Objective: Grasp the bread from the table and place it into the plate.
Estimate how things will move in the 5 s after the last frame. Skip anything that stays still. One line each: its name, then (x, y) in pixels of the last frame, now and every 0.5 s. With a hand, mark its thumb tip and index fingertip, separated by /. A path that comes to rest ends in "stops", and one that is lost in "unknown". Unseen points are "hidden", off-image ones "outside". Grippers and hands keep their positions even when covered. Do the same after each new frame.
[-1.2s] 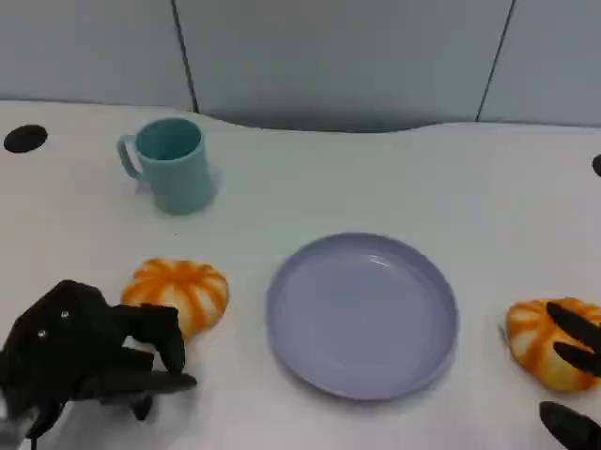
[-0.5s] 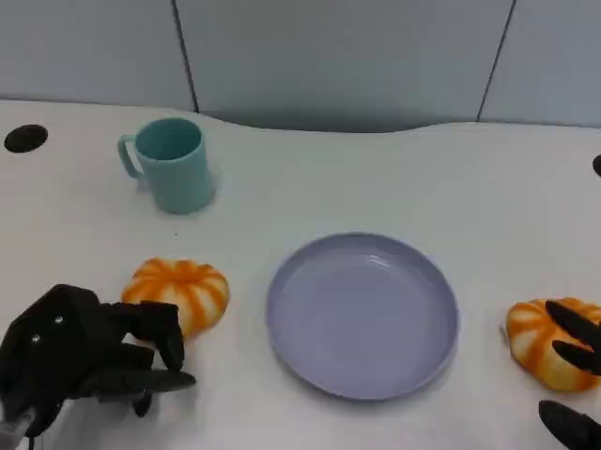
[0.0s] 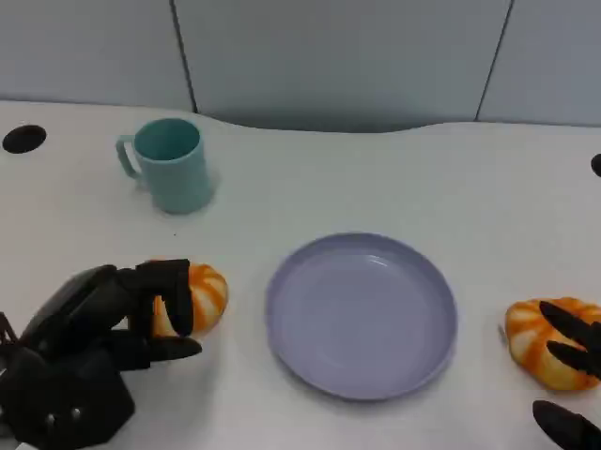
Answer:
orange striped bread ring: (175, 299) (175, 299) (175, 299) (177, 290) (180, 279) (188, 261) (203, 232) (280, 242) (337, 262) (342, 282) (359, 282)
left robot hand: (200, 348)/(185, 334) (168, 344)/(212, 273) (163, 332)/(212, 269) (167, 319)/(207, 264) (170, 308)/(203, 256) (178, 294)/(203, 240) (192, 278)/(207, 211) (253, 289)/(285, 221) (299, 304)/(347, 243) (301, 315)/(357, 266) (297, 324)/(372, 275)
right robot hand: (534, 404)/(540, 303) (529, 401)/(536, 302) (525, 400)/(533, 300) (526, 401)/(533, 299) (526, 402)/(534, 298) (526, 401)/(534, 296) stops

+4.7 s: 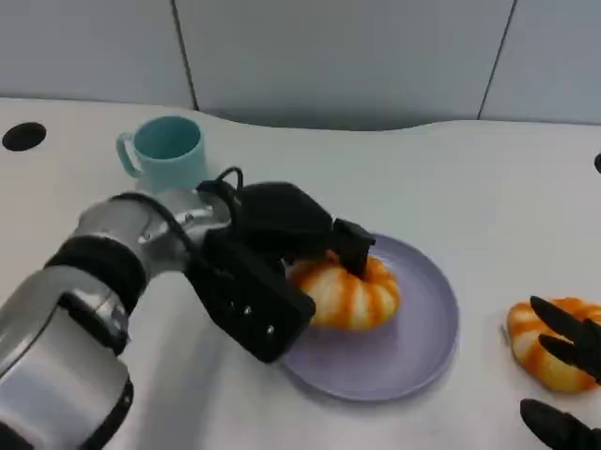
orange striped bread ring: (344, 290) (369, 277) (365, 262) (333, 273) (375, 274) (411, 263) (419, 256) stops
left robot hand: (302, 319)/(361, 275) (293, 328)/(379, 275) (283, 310)/(377, 260) (274, 300)/(347, 268) (272, 302)/(335, 277) (275, 296)/(353, 261) (257, 294)/(339, 247) (223, 299)/(291, 245) (189, 304)/(244, 244) (191, 339)/(228, 289) (194, 351)/(207, 316)

